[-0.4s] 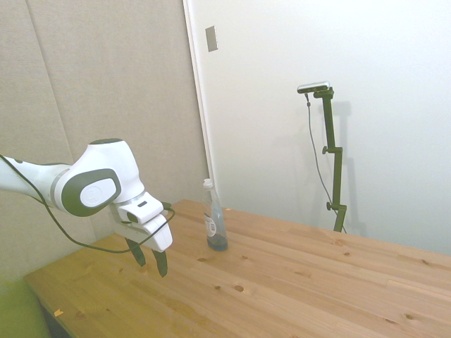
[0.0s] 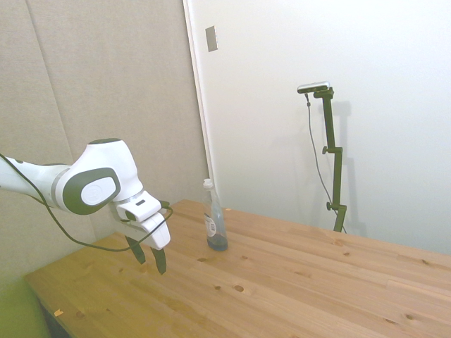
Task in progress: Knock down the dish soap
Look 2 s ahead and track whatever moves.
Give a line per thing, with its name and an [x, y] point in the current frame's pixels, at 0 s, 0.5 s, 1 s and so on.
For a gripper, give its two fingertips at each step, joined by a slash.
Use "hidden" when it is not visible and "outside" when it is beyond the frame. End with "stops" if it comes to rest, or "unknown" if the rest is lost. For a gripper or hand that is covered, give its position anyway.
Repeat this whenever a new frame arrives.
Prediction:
clear dish soap bottle: [214, 220] [214, 220] [214, 220] [216, 220] [226, 218]
gripper: [161, 268]/[143, 258] [165, 245]/[154, 239] [180, 223]/[176, 220] [199, 212]/[199, 212] [224, 197]/[224, 197]

